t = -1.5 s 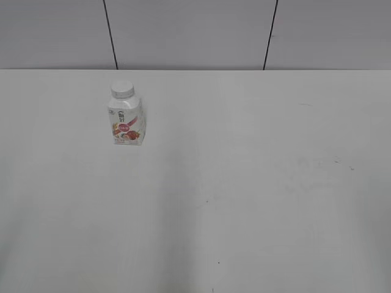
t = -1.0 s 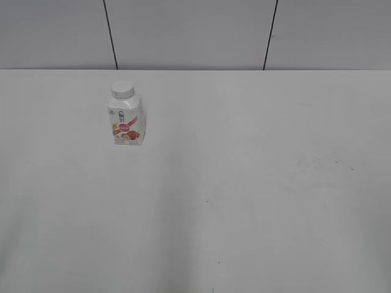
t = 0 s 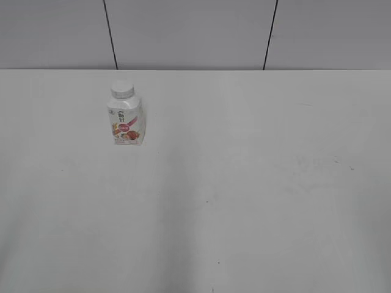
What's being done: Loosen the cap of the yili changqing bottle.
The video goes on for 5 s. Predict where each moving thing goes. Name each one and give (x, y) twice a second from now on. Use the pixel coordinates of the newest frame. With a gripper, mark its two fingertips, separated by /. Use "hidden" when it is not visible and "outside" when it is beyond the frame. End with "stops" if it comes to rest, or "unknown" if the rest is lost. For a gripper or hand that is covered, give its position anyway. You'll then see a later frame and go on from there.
white yogurt bottle: (126, 117) (126, 117) (126, 117) (126, 117) (126, 117) (126, 117) (127, 116) (128, 114) (128, 114) (129, 115) (154, 113)
white bottle cap: (122, 89) (122, 89) (122, 89) (122, 89) (122, 89) (122, 89) (122, 89) (124, 86) (124, 86) (124, 87) (151, 84)
robot's left gripper: outside outside outside outside/(5, 65) (56, 94)/(83, 101) (89, 111)/(101, 126) (109, 108)/(114, 122) (124, 115)/(126, 130) (136, 118)/(137, 133) (137, 120)/(138, 131) (155, 119)/(156, 131)

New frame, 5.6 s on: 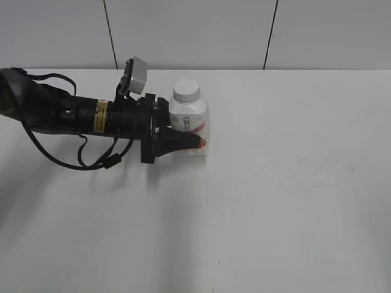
white yogurt bottle: (189, 121) (204, 144) (203, 155) (203, 159) stops
white bottle cap: (186, 90) (202, 114) (202, 127) (203, 131) stops
robot's left gripper: (197, 126)/(198, 141) (212, 145)/(214, 162) (210, 161)/(212, 178) stops
robot's right gripper: outside outside outside outside outside outside outside outside outside (335, 109)/(379, 121) (238, 96)/(277, 107)

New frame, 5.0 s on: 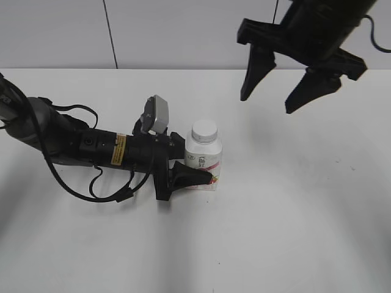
robot's right gripper: (244, 98)/(284, 109) (198, 105)/(234, 114) (193, 121)/(228, 129) (190, 114)/(224, 123) (183, 115)/(217, 124) (188, 124)/(217, 131) (190, 127)/(215, 133) (191, 129)/(215, 132) (195, 136)/(211, 127) (203, 141)/(205, 125) (204, 141)/(203, 124)

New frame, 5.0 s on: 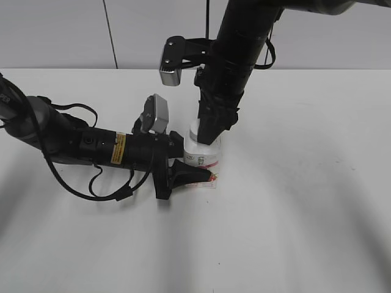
robot's right gripper: (204, 141)/(203, 124) (203, 141)/(202, 124) (200, 144)/(199, 123) (193, 131)/(205, 114) (185, 123)/(215, 122) (186, 117)/(218, 120) (184, 120)/(216, 124) (185, 128)/(213, 131) (189, 130)/(211, 129) (194, 136)/(205, 124) (199, 138)/(199, 122)

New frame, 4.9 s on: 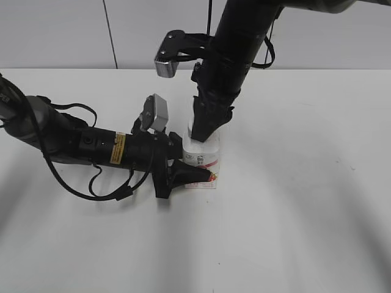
robot's right gripper: (199, 138)/(200, 122) (199, 139)/(198, 122) (199, 139)/(197, 122) (199, 139)/(197, 121) (198, 141)/(196, 118) (196, 111)/(206, 89) (188, 104)/(223, 105) (187, 116)/(222, 122) (185, 113)/(219, 119) (180, 127)/(213, 133) (186, 129)/(212, 134)

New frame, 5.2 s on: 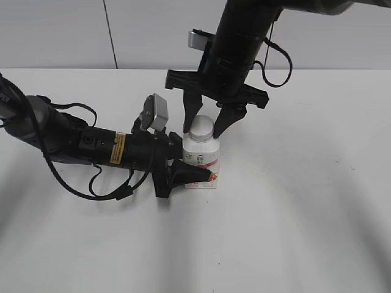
white bottle cap: (201, 128) (202, 128) (202, 128) (202, 128) (202, 129) (203, 130) (205, 130) (206, 118) (215, 113) (250, 103) (287, 92)
robot's right gripper: (186, 129)/(212, 134) (188, 130)/(211, 130) (193, 135)/(207, 125) (198, 138)/(203, 123) (200, 140)/(203, 125) (201, 140)/(204, 124) (204, 141)/(204, 125) (205, 132)/(205, 115) (210, 128)/(212, 112) (240, 113)/(250, 101) (267, 92)/(281, 89)

